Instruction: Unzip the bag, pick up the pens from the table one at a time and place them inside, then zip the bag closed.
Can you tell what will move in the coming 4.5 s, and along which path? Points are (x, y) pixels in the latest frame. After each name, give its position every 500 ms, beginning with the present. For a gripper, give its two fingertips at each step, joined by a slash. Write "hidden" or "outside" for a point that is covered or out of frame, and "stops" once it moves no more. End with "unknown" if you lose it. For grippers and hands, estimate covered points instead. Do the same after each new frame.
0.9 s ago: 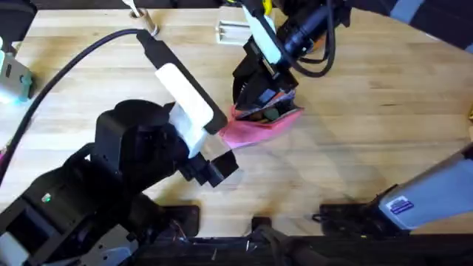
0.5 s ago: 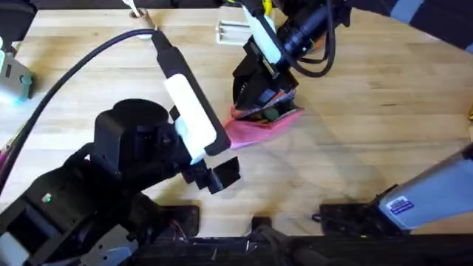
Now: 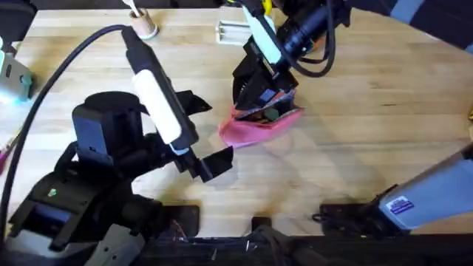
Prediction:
robot's left gripper: (216, 110)/(236, 145) (226, 112)/(241, 145) (236, 118)/(244, 135) (239, 127)/(239, 127) (239, 125)/(239, 125) (239, 127)/(239, 127) (238, 128)/(238, 128) (238, 129)/(238, 129) (232, 113)/(246, 146) (221, 92)/(241, 125)
robot's right gripper: (238, 106)/(238, 106) (237, 105)/(237, 105) (237, 105)/(237, 105) (243, 101)/(243, 101) (282, 77)/(282, 77) (310, 76)/(310, 76) (308, 82)/(308, 80) (308, 85)/(310, 71) (308, 84)/(310, 70) (321, 61)/(323, 40)

